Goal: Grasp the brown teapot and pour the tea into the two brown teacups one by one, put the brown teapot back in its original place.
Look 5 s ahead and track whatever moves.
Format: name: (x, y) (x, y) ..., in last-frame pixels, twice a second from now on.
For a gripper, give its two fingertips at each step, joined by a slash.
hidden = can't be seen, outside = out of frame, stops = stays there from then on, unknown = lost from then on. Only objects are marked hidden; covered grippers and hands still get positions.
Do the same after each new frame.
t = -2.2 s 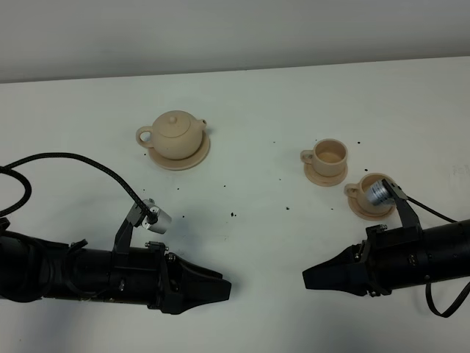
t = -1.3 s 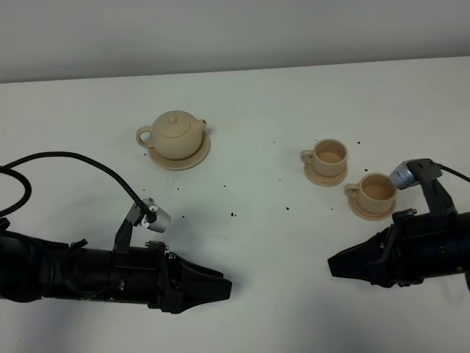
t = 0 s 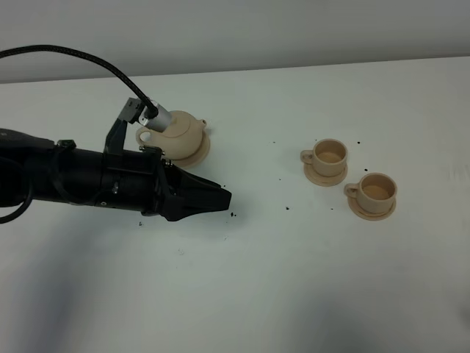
left gripper: (230, 201)/(221, 190) (185, 180)/(182, 174) (148, 174)/(149, 163) (143, 169)/(141, 152) (143, 168)/(140, 152) (143, 168)/(140, 152) (144, 156)/(142, 140) (145, 139)/(148, 125) (137, 146)/(141, 136) (130, 147)/(135, 140) (138, 149)/(144, 143)

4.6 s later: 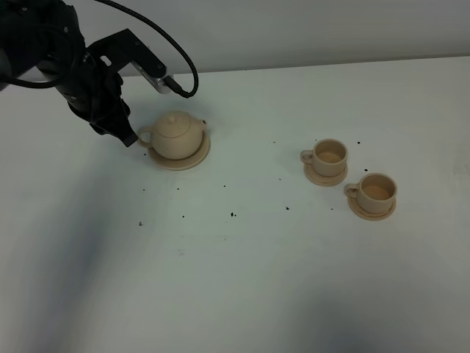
left gripper: (129, 144)/(135, 138) (142, 151)/(147, 145) (145, 158)/(149, 151) (148, 162)/(153, 155) (146, 165)/(154, 158) (144, 167)/(154, 160) (142, 155)/(158, 146) (149, 152)/(135, 145) (145, 143)/(132, 137) (153, 144)/(141, 137) (153, 147)/(140, 139)

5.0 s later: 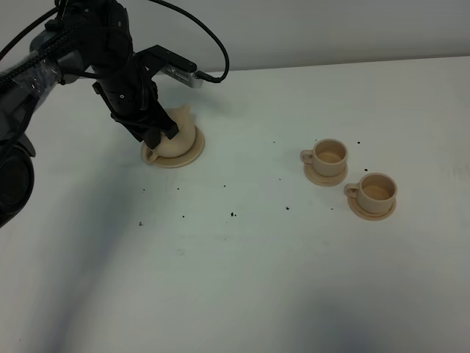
left gripper: (153, 147)/(140, 140) (149, 148)/(136, 140) (145, 149)/(132, 141) (146, 154)/(133, 146) (147, 158)/(134, 150) (150, 154)/(137, 146) (151, 156)/(139, 149) (150, 156)/(139, 150) (150, 154)/(139, 148) (151, 153)/(144, 149) (149, 145)/(145, 142)

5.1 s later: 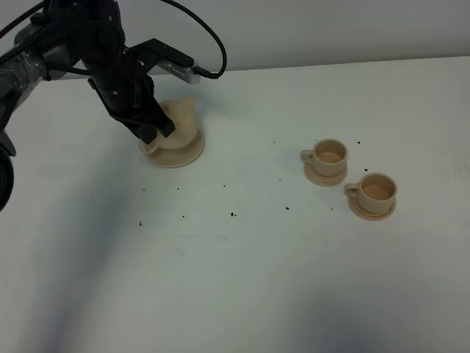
brown teapot: (173, 126) (179, 126) (229, 124) (273, 129) (278, 124) (282, 123) (283, 125) (285, 123) (286, 121) (291, 120) (295, 118)
left gripper: (149, 143)/(145, 140) (152, 142)/(148, 139) (201, 137)/(200, 132) (245, 139)/(243, 135) (249, 130)/(248, 126) (251, 124)/(252, 120) (253, 121)/(254, 117) (256, 116)/(257, 112) (258, 111)/(260, 107) (265, 106)/(267, 102) (272, 101)/(274, 96)

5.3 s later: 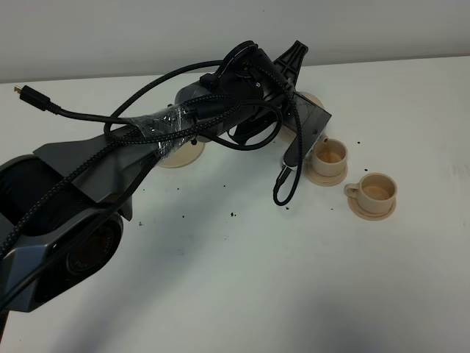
brown teapot: (298, 118) (301, 114) (305, 112) (309, 111) (312, 111) (314, 109) (315, 107) (314, 106) (314, 105) stops
left gripper: (276, 97)/(278, 93) (280, 93)/(283, 88) (287, 89)/(289, 85) (292, 87)/(294, 83) (296, 86)/(298, 82) (299, 84)/(301, 80) (300, 82)/(302, 78) (300, 81)/(302, 77) (300, 80)/(302, 76) stops

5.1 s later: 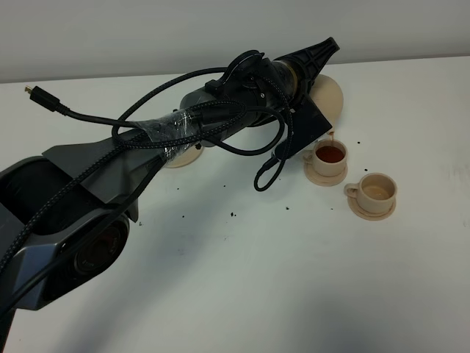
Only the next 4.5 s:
brown teapot: (316, 102) (316, 102) (311, 110) (304, 114) (297, 135) (288, 161) (295, 164) (312, 165) (326, 157) (334, 149)
left gripper: (303, 77)/(305, 73) (303, 77)/(305, 73) (294, 85)/(296, 81) (282, 92)/(285, 87) (268, 125)/(270, 121) (256, 161)/(256, 156) (261, 176)/(257, 172) (277, 175)/(274, 171) (292, 161)/(291, 156) (303, 144)/(304, 139)

